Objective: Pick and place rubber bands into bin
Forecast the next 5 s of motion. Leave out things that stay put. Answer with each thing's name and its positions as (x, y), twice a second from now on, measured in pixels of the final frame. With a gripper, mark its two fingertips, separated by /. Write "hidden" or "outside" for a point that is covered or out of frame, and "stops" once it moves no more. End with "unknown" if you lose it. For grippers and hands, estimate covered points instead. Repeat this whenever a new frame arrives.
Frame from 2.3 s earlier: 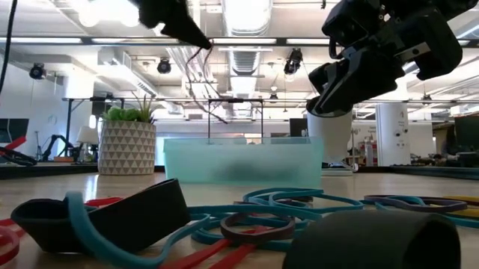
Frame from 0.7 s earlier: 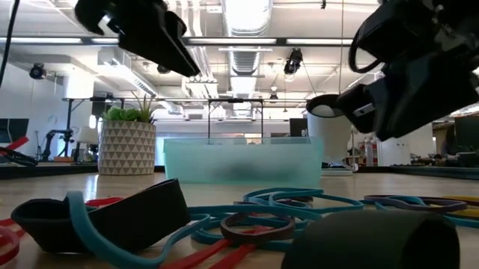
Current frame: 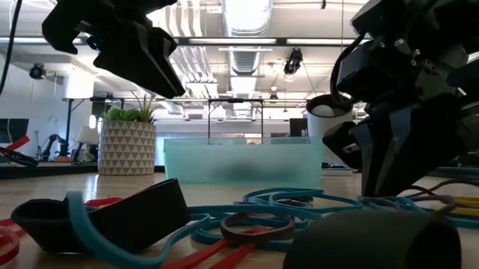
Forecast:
purple rubber band: (425, 197) (423, 201) (421, 205) (421, 205) (421, 205) (420, 206) (417, 206) (406, 194) (396, 147) (333, 79) (285, 96)
robot's left gripper: (183, 94)/(175, 94) (183, 95)/(175, 95) (183, 96)/(175, 97) (182, 99)/(174, 101) (182, 100)/(174, 101) (182, 100)/(174, 101) (180, 103)/(172, 105) (179, 104)/(171, 106) (179, 104)/(171, 106) (184, 101)/(176, 103) (186, 99)/(179, 101)
robot's right gripper: (378, 199)/(369, 199) (419, 203)/(407, 206) (427, 186)/(416, 189) (437, 186)/(407, 193) (444, 183)/(402, 188) (451, 201)/(403, 202) (430, 220)/(399, 215) (407, 208)/(407, 208) (389, 132)/(389, 132) (322, 50)/(322, 50) (287, 85)/(287, 85)

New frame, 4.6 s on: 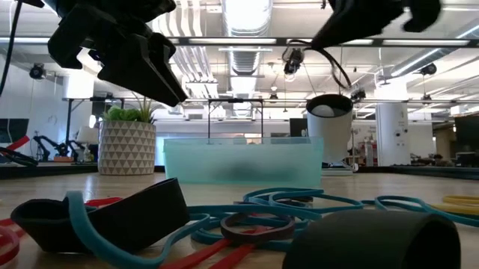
purple rubber band: (317, 64) (277, 104) (267, 130) hidden hidden hidden hidden hidden hidden hidden hidden
yellow rubber band: (458, 206) (458, 206) (458, 206) (458, 206) (458, 206) (458, 206) (458, 206) (458, 206) (458, 206) (458, 206) (435, 175)
robot's left gripper: (185, 100)/(177, 102) (186, 99)/(179, 101) (183, 104)/(176, 107) (183, 104)/(176, 107) (183, 104)/(176, 107) (181, 108)/(173, 111) (184, 104)/(177, 107) stops
robot's right gripper: (312, 49)/(312, 49) (282, 93)/(282, 93) (272, 117)/(272, 117) (270, 122)/(271, 120) (272, 112)/(272, 109) (349, 118)/(340, 119) (443, 112)/(416, 120) outside/(456, 180) outside outside (458, 148)/(458, 148)

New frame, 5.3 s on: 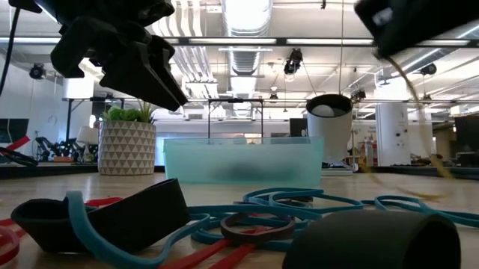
yellow rubber band: (406, 130) (332, 111) (298, 107) (289, 112) hidden hidden hidden hidden hidden hidden hidden
robot's left gripper: (185, 103)/(178, 106) (185, 103)/(177, 106) (184, 104)/(177, 107) (184, 105)/(176, 108) (184, 104)/(177, 107) (191, 95)/(183, 96) (89, 139)/(65, 132) outside outside outside outside
robot's right gripper: (378, 60)/(378, 60) (302, 45)/(302, 45) (287, 81)/(287, 81) (278, 76)/(278, 76) (281, 97)/(281, 97) (280, 97)/(279, 96) (293, 81)/(287, 82) (307, 70)/(301, 71) (318, 90)/(311, 91) (316, 88)/(311, 89) (314, 87)/(309, 88)

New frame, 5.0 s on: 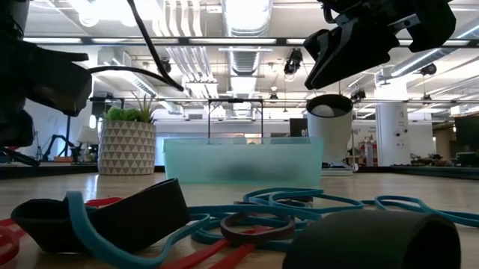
yellow rubber band: hidden (21, 198) (37, 198) (46, 197) (46, 197) (46, 197) (48, 198) (48, 199) (48, 199) (48, 199) (44, 189)
robot's left gripper: outside (13, 203)/(12, 203) (104, 144)/(104, 144) (44, 168)/(43, 168) (43, 174)/(37, 174) (52, 184)/(39, 185) (45, 204)/(33, 206) (27, 238)/(11, 246) (23, 236)/(7, 245) (18, 240)/(17, 240) (63, 190)/(63, 190)

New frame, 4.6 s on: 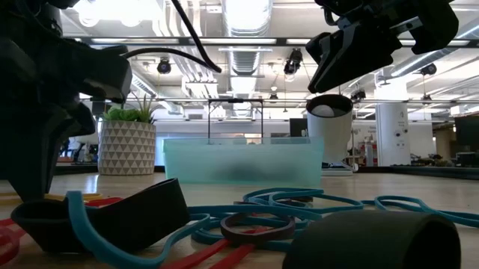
yellow rubber band: (48, 199) (43, 187) (116, 148) (188, 109) (214, 114) (216, 134) hidden hidden hidden hidden hidden
robot's left gripper: (19, 239)/(19, 239) (81, 174)/(81, 174) (138, 126)/(138, 126) (209, 73)/(209, 73) (220, 92)/(220, 92) (214, 109)/(214, 109) (215, 114)/(216, 117) (195, 114)/(193, 114) (176, 117)/(172, 120) (173, 121)/(169, 126) (171, 124)/(168, 128)
robot's right gripper: (318, 91)/(313, 91) (318, 91)/(313, 92) (319, 91)/(313, 92) (318, 91)/(313, 92) (318, 91)/(313, 92) (319, 92)/(314, 93) (320, 93)/(315, 94) (334, 117)/(329, 117) (357, 89)/(344, 92) (323, 141)/(310, 140) (316, 169)/(303, 166)

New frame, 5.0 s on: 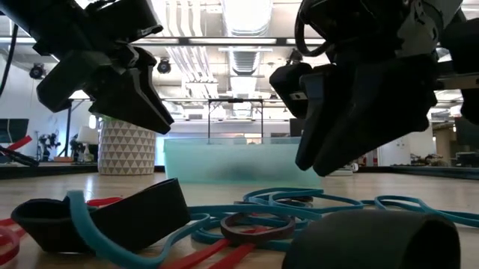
teal rubber band: (303, 200) (303, 200) (303, 200) (303, 200) (303, 200) (306, 197) (310, 160) (289, 108) (278, 94) hidden hidden
robot's right gripper: (316, 169)/(303, 166) (315, 180)/(304, 177) (319, 186)/(308, 182) (322, 192)/(311, 189) (323, 196)/(314, 193) (324, 193)/(324, 193) (317, 109)/(317, 109) (291, 50)/(291, 50) (277, 47)/(277, 47) (269, 80)/(269, 80) (270, 95)/(270, 94)

